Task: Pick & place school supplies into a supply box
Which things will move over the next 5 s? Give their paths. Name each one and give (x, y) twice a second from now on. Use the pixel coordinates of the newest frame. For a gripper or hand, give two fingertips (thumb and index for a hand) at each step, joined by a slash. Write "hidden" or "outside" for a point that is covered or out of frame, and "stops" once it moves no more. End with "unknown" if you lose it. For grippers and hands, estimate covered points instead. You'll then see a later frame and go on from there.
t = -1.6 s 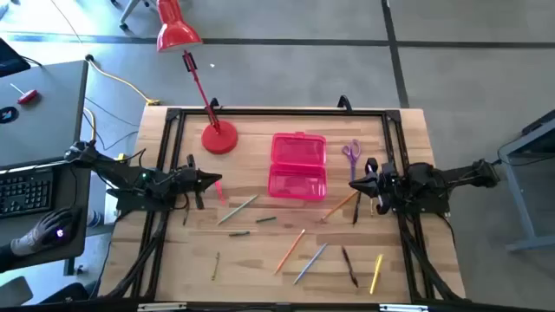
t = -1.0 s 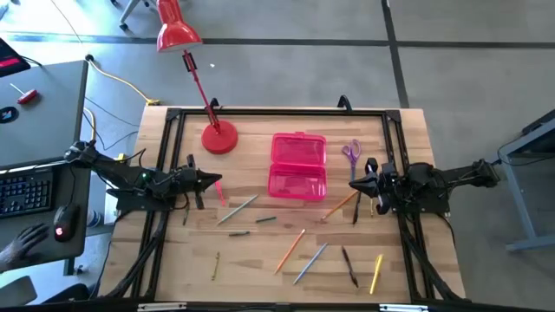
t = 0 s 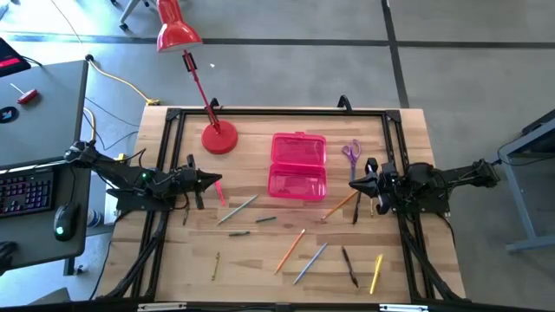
gloved human hand: (7, 243)/(16, 244) (7, 258)/(16, 257) (7, 273)/(17, 270) outside outside outside outside outside outside outside outside
robot's left gripper: (221, 176)/(222, 178) (221, 176)/(222, 178) (221, 176)/(222, 178) (221, 176)/(222, 178) (221, 176)/(222, 178) (221, 176)/(222, 178) (221, 176)/(222, 178) (221, 176)/(222, 178) (221, 176)/(222, 178) (221, 176)/(222, 178) (217, 164)/(218, 165)
robot's right gripper: (350, 185)/(350, 185) (350, 185)/(350, 185) (350, 185)/(350, 185) (350, 185)/(350, 185) (350, 185)/(350, 185) (350, 185)/(350, 185) (350, 184)/(350, 184) (362, 150)/(362, 150) (363, 146)/(363, 146) (361, 148)/(365, 145) (360, 141)/(365, 138)

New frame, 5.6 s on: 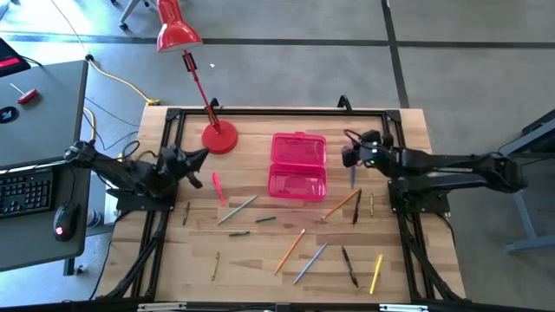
purple scissors: (352, 159) (352, 159) (352, 159) (352, 160) (352, 161) (339, 163) (327, 164) (318, 172) (310, 182) (306, 190) (307, 195)
robot's right gripper: (352, 141)/(357, 139) (355, 147)/(361, 145) (360, 145)/(365, 144) (360, 147)/(365, 146) (361, 147)/(362, 147) (355, 137)/(355, 137) (318, 129)/(318, 129) (285, 144)/(285, 144) (285, 165)/(285, 165) (289, 175)/(289, 175) (288, 179)/(289, 176)

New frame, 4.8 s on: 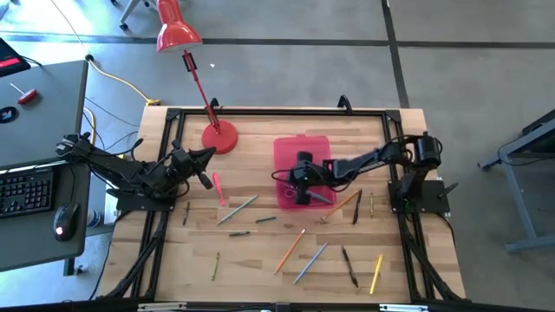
pink pen: (219, 189) (219, 189) (219, 189) (219, 189) (219, 189) (219, 189) (219, 189) (219, 189) (224, 188) (234, 189) (246, 195)
robot's left gripper: (215, 147)/(216, 149) (215, 147)/(216, 149) (216, 154)/(217, 155) (220, 158)/(223, 162) (227, 169)/(229, 172) (217, 172)/(222, 177) (213, 176)/(220, 179) (210, 175)/(217, 177) (213, 175)/(215, 176) (234, 173)/(235, 173) (244, 179)/(248, 185)
robot's right gripper: (289, 179)/(289, 178) (283, 175)/(283, 170) (270, 177)/(271, 171) (267, 176)/(267, 170) (267, 177)/(268, 171) (267, 177)/(268, 171) (267, 175)/(268, 169) (267, 175)/(268, 169) (267, 175)/(268, 169) (267, 182)/(268, 176) (269, 192)/(270, 186)

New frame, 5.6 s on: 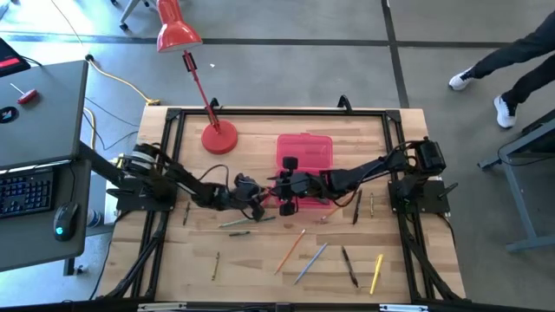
pink pen: (261, 203) (268, 205) (270, 205) (268, 203) (265, 202) (261, 199) (262, 194) (263, 187) (268, 181) (291, 185) (309, 189)
dark green crayon: (266, 219) (267, 229) (268, 234) stops
robot's left gripper: (266, 190)/(269, 195) (271, 189)/(275, 195) (265, 191)/(269, 197) (259, 190)/(264, 197) (259, 191)/(264, 197) (259, 188)/(264, 194) (261, 188)/(264, 191) (262, 183)/(265, 186) (269, 176)/(271, 178) (303, 181)/(304, 184) (316, 185)/(317, 188)
robot's right gripper: (268, 187)/(269, 181) (269, 187)/(270, 181) (270, 187)/(270, 181) (270, 187)/(270, 181) (270, 187)/(271, 181) (270, 187)/(271, 181) (270, 189)/(271, 183) (270, 189)/(271, 183) (275, 190)/(276, 183) (311, 197)/(312, 191) (336, 228)/(334, 222)

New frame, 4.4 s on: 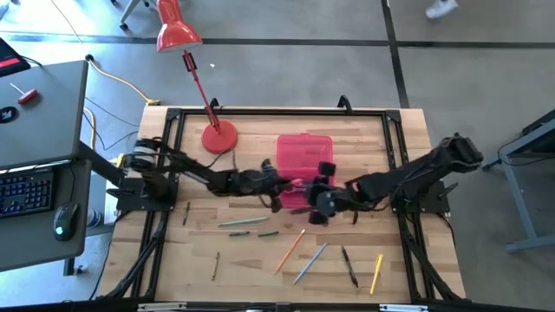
pink pen: (288, 185) (305, 188) stops
robot's left gripper: (293, 181)/(294, 184) (316, 185)/(317, 188) (318, 180)/(320, 188) (331, 176)/(333, 184) stops
robot's right gripper: (304, 192)/(305, 186) (333, 223)/(331, 216) (329, 236)/(326, 230) (333, 219)/(331, 213) (335, 215)/(333, 210) (338, 203)/(337, 197) (343, 188)/(342, 183) (343, 184)/(341, 180) (343, 189)/(341, 185) (342, 193)/(342, 192) (343, 210)/(343, 210)

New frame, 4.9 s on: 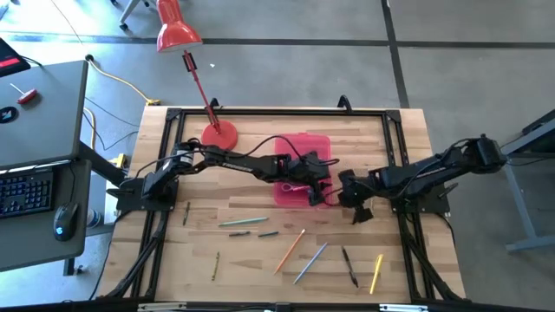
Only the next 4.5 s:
orange pencil: hidden (333, 218) (323, 219) (313, 205) (305, 195) stops
robot's left gripper: (329, 176)/(331, 184) (329, 176)/(331, 184) (325, 166)/(326, 175) (288, 138)/(290, 148) (243, 143)/(246, 153) (219, 155)/(225, 164) (214, 174)/(220, 180) (226, 188)/(230, 197) (232, 204)/(234, 213) (228, 224)/(227, 232)
robot's right gripper: (344, 205)/(344, 205) (337, 219)/(337, 218) (327, 219)/(327, 219) (309, 189)/(309, 189) (306, 193)/(306, 193) (307, 196)/(307, 193) (299, 199)/(299, 194) (274, 216)/(273, 211) stops

